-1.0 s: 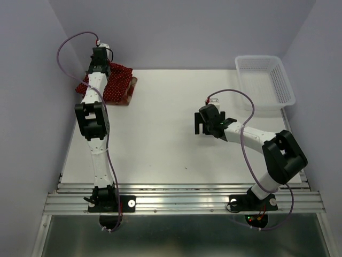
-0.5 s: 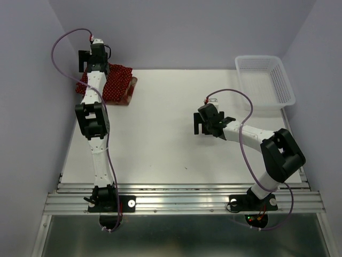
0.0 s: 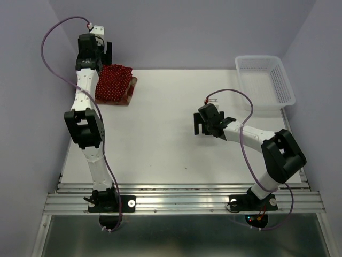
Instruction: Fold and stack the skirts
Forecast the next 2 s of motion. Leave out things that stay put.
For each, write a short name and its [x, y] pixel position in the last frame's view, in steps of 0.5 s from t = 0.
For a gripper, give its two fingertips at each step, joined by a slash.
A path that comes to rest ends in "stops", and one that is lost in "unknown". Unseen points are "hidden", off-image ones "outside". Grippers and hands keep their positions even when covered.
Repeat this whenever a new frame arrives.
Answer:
robot's left gripper: [88, 57]/[107, 59] [103, 75]/[119, 78] [106, 72]/[121, 76] [110, 71]/[125, 72] [83, 59]/[103, 53]

